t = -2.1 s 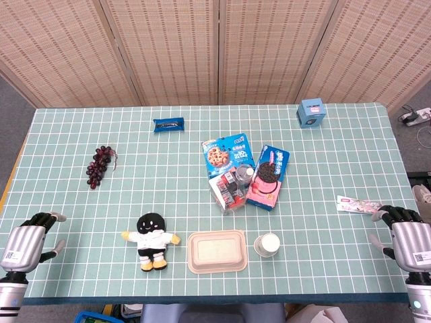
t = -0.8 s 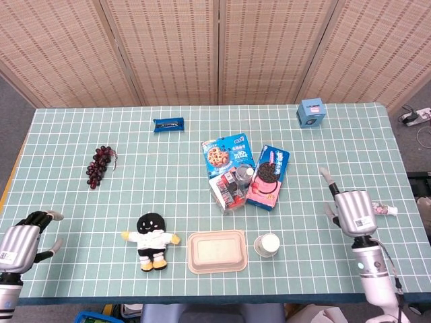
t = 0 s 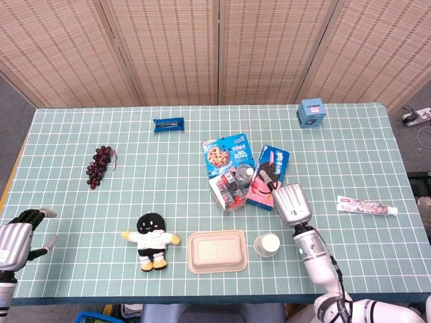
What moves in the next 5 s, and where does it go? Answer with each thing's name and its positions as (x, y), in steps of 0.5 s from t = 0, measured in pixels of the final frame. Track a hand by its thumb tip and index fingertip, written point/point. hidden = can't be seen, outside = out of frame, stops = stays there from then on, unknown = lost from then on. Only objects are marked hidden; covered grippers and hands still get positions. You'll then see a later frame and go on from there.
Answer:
right hand: (273, 198)/(261, 172) (264, 197)/(253, 174) (256, 197)/(245, 172) (253, 195)/(241, 170) (255, 195)/(241, 169) (256, 194)/(247, 165) (251, 180)/(249, 158) (244, 180)/(242, 159) (236, 180)/(235, 163) (235, 177)/(235, 165) (237, 174)/(238, 165)

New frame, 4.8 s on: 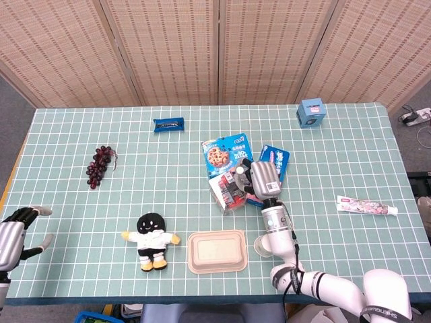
clear test tube with white stopper: (240, 174) (242, 174) (241, 177) (234, 187) (228, 199) (222, 209) (234, 221) (240, 227) (248, 227) (248, 226) (253, 225)
right hand: (236, 175)/(237, 166) (238, 174)/(239, 165) (236, 178)/(236, 170) (231, 191)/(228, 180) (224, 202)/(221, 193) (222, 213)/(219, 206) (229, 224)/(227, 218) (236, 231)/(234, 225) (244, 230)/(242, 223) (245, 230)/(244, 223) (250, 228)/(248, 220)

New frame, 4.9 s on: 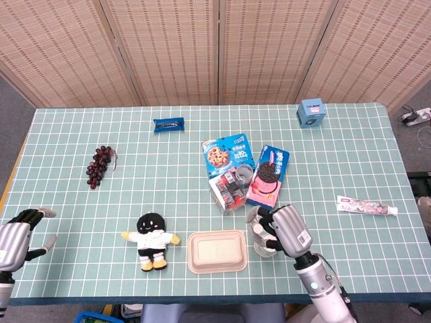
clear test tube with white stopper: (253, 225) (252, 226) (254, 225) (255, 220) (254, 200) (256, 182) (258, 170) (257, 167) (254, 168) (251, 169) (248, 170)
right hand: (251, 227)/(248, 220) (250, 229)/(247, 222) (251, 229)/(248, 222) (251, 223)/(249, 217) (251, 204)/(250, 197) (254, 186)/(254, 179) (258, 173)/(257, 166) (255, 170)/(254, 161) (250, 170)/(249, 162) (248, 171)/(246, 163) (244, 173)/(243, 166)

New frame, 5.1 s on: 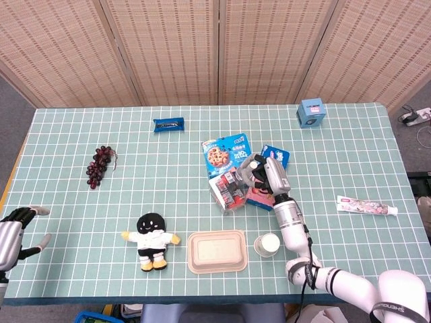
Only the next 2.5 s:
left hand: (49, 235)/(49, 213) (49, 235)/(49, 213) (50, 235)/(50, 213) (52, 236)/(52, 214) (56, 237)/(56, 215) (58, 237)/(59, 216)
right hand: (244, 173)/(242, 166) (238, 175)/(239, 157) (242, 187)/(244, 151) (285, 194)/(286, 161) (327, 211)/(329, 195) (358, 225)/(361, 218)

